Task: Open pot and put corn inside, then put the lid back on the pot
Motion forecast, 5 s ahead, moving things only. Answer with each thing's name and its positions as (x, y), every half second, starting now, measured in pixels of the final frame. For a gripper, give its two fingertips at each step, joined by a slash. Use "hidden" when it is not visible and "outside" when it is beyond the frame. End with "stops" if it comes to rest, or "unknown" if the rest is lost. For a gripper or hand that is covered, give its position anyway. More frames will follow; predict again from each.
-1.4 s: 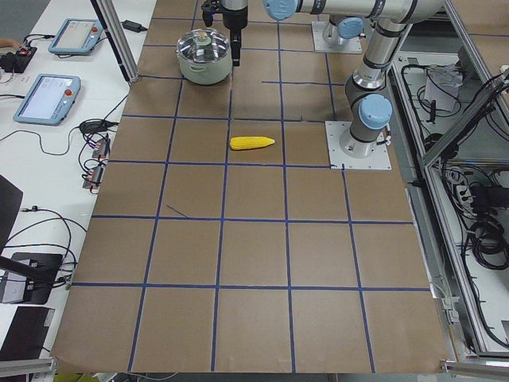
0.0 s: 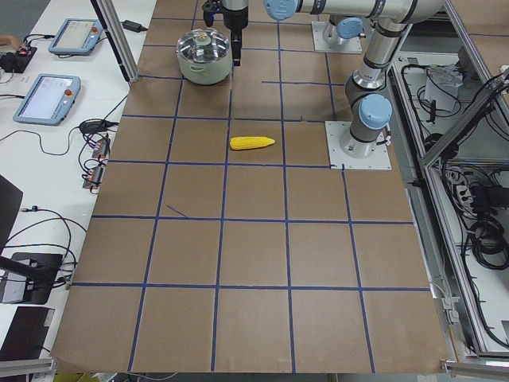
glass pot lid: (203, 45) (203, 45) (203, 45) (203, 45) (203, 45) (203, 45) (203, 45) (203, 25) (204, 4) hidden hidden
robot's left gripper: (237, 67)/(238, 50) (237, 67)/(238, 50) (237, 67)/(238, 50) (237, 67)/(238, 50) (237, 67)/(238, 50) (238, 67)/(238, 51) (238, 67)/(238, 51) (238, 67)/(238, 51) (240, 72)/(240, 55) (244, 105)/(242, 88) (244, 142)/(243, 125)
robot's right gripper: outside outside (206, 20)/(207, 8) (200, 44)/(200, 32) (204, 46)/(203, 34) (204, 46)/(203, 34) (203, 46)/(203, 38) (201, 35)/(200, 29) (208, 5)/outside outside outside

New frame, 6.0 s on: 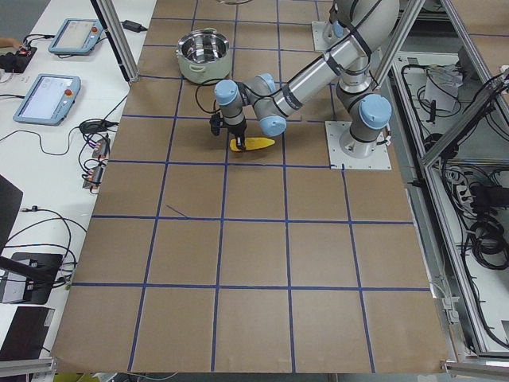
yellow corn cob: (251, 144) (236, 115) (220, 86) (204, 57) (204, 46) (202, 48) (202, 54) stops
glass pot lid: (234, 0) hidden hidden hidden hidden hidden hidden hidden (213, 25) (210, 28) (205, 35)
robot's left gripper: (244, 150)/(244, 141) (234, 135)/(234, 130) (212, 97)/(213, 93) (196, 55)/(196, 52) (196, 48)/(196, 45) (194, 53)/(195, 46) (188, 53)/(190, 38) (191, 57)/(194, 42) (219, 67)/(221, 52) (232, 67)/(233, 51) (233, 68)/(235, 52)
robot's right gripper: outside outside outside outside outside outside outside outside (225, 12)/(223, 6) (211, 29)/(209, 23) (206, 37)/(204, 31)

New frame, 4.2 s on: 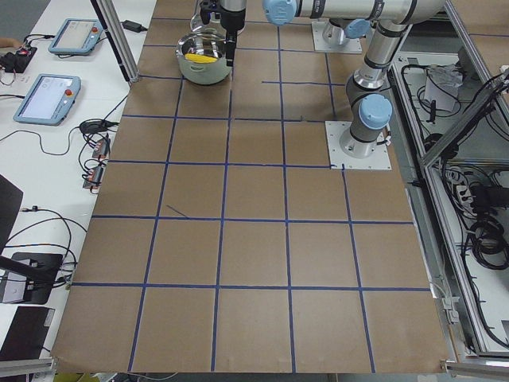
glass pot lid: (213, 25) (208, 31) (204, 38) (203, 42) stops
robot's right gripper: (219, 21)/(217, 15) (207, 33)/(205, 27) (206, 39)/(203, 33) stops

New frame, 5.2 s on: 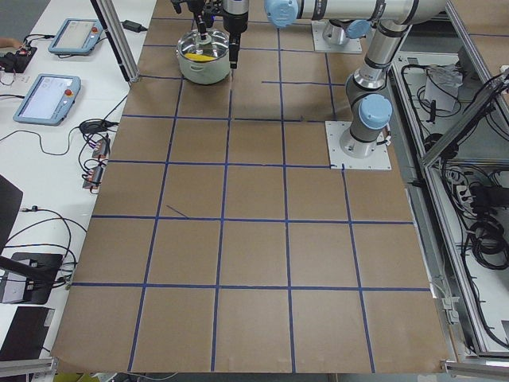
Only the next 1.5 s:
robot's right gripper: (205, 42)/(202, 36) (204, 39)/(200, 28) (208, 18)/(205, 7) (223, 5)/outside

